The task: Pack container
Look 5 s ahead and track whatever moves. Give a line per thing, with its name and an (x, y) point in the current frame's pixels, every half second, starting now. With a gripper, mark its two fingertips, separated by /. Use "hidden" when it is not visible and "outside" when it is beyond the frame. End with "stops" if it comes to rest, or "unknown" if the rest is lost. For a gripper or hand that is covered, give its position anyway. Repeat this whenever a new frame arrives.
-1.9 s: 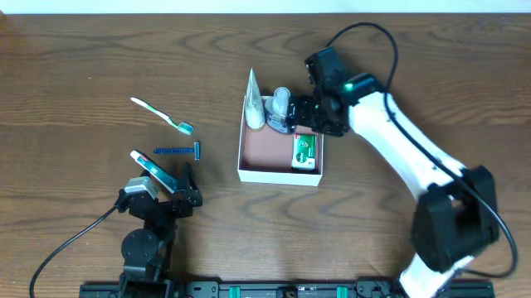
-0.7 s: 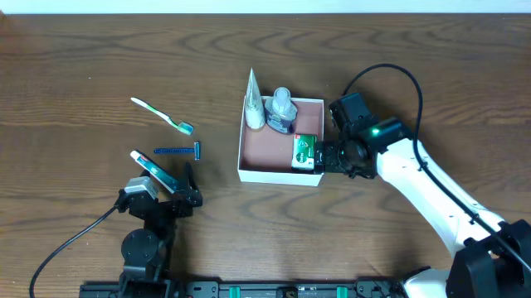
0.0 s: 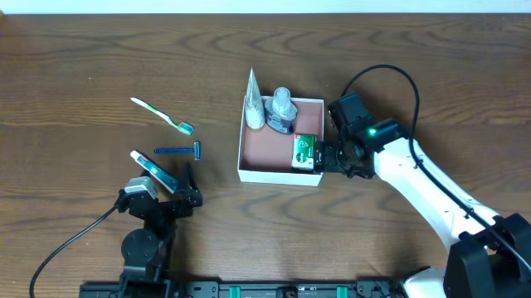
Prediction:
left gripper: (148, 168)/(187, 162) (148, 168)/(187, 162) (148, 168)/(187, 162) (148, 168)/(187, 162) (148, 168)/(187, 162) (143, 168)/(183, 163) (146, 155)/(179, 163) (161, 139)/(176, 163) (160, 146)/(157, 170) (159, 152)/(142, 175) (156, 161)/(145, 177)
right gripper: (317, 156)/(323, 157) (319, 156)/(324, 157) (322, 155)/(328, 155) (330, 131)/(340, 133) (422, 112)/(431, 117) (434, 116)/(442, 121) stops

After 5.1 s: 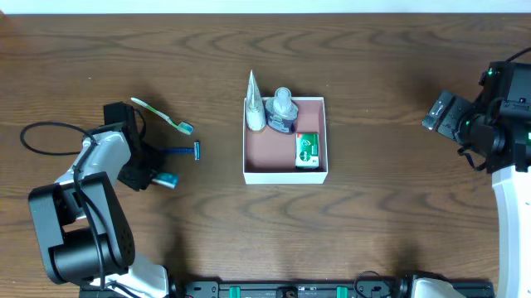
teal toothpaste tube: (150, 174) (154, 174) (201, 125) (267, 135) (285, 153) (283, 160) stops
left gripper: (155, 163)/(145, 178) (155, 168)/(149, 176) (197, 119)/(195, 129) (262, 132)/(265, 143) (280, 148)/(282, 158) (279, 144)/(282, 162) (219, 130)/(239, 147) (158, 122)/(181, 136) (160, 123)/(159, 147) (171, 134)/(160, 158) (174, 139)/(165, 161)

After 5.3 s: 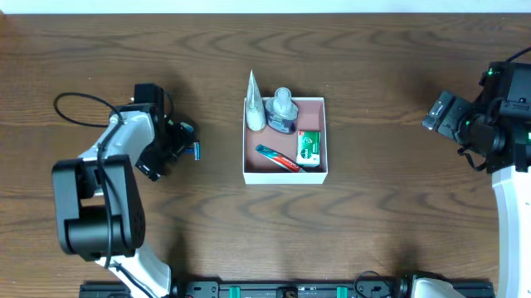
blue razor: (179, 151) (173, 153) (168, 154) (162, 137) (153, 76) hidden hidden (277, 164) hidden (272, 165) (272, 165)
left gripper: (175, 141)/(166, 160) (173, 147)/(167, 154) (170, 150)/(163, 154) (163, 132)/(157, 136) (180, 92)/(174, 96) (236, 126)/(233, 132) (281, 154)/(279, 162) (284, 161)/(281, 173) (275, 158)/(276, 174) (175, 92)/(194, 97) (162, 88)/(164, 98)

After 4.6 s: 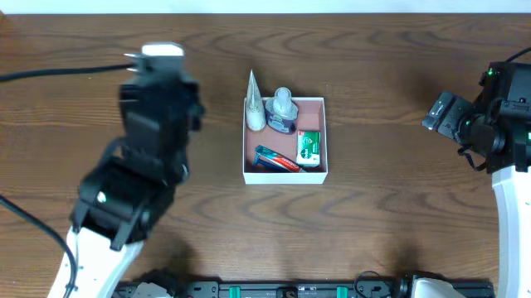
green and white toothbrush: hidden hidden (163, 116) (164, 116) (164, 119) (164, 122) (161, 105) (190, 69) (280, 108) (302, 143) (288, 153)
left gripper: (162, 83)/(183, 87) (162, 88)/(161, 100) (164, 98)/(149, 113) (169, 109)/(156, 124) (169, 115)/(161, 125) (168, 120)/(162, 126) (165, 104)/(159, 108) (191, 73)/(189, 78) (269, 113)/(277, 120) (290, 143)/(292, 150) (283, 149)/(285, 157)

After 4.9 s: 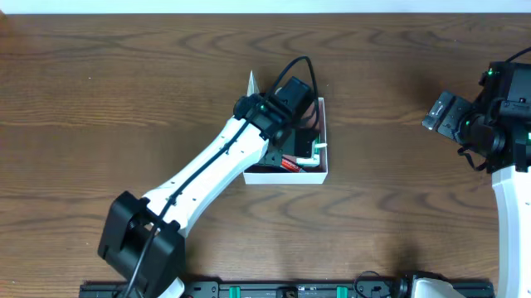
green and white toothbrush: (289, 151) (285, 165) hidden (286, 170) stops
left gripper: (283, 149)/(285, 156) (281, 151)/(285, 168) (314, 166)/(315, 184) (259, 101)/(290, 131) (148, 131)/(202, 151) (119, 177)/(177, 201) (167, 162)/(217, 186) (198, 143)/(245, 165) (204, 142)/(248, 165) (185, 144)/(231, 163) (160, 146)/(211, 161)

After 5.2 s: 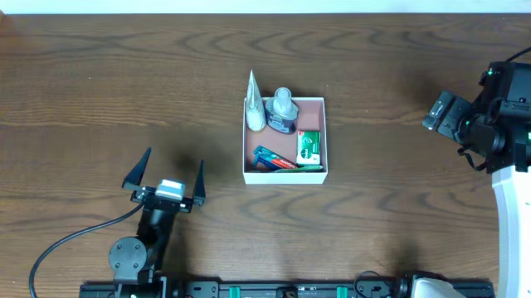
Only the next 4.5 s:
left gripper: (150, 147)/(202, 160) (154, 152)/(204, 164) (157, 157)/(206, 169) stops
right gripper: (434, 116)/(442, 121) (434, 116)/(442, 121) (434, 116)/(442, 121) (434, 116)/(442, 121) (435, 116)/(445, 121) (445, 125)/(470, 139) (452, 137)/(495, 156) (431, 147)/(476, 158) (409, 154)/(455, 159) (388, 160)/(437, 159)

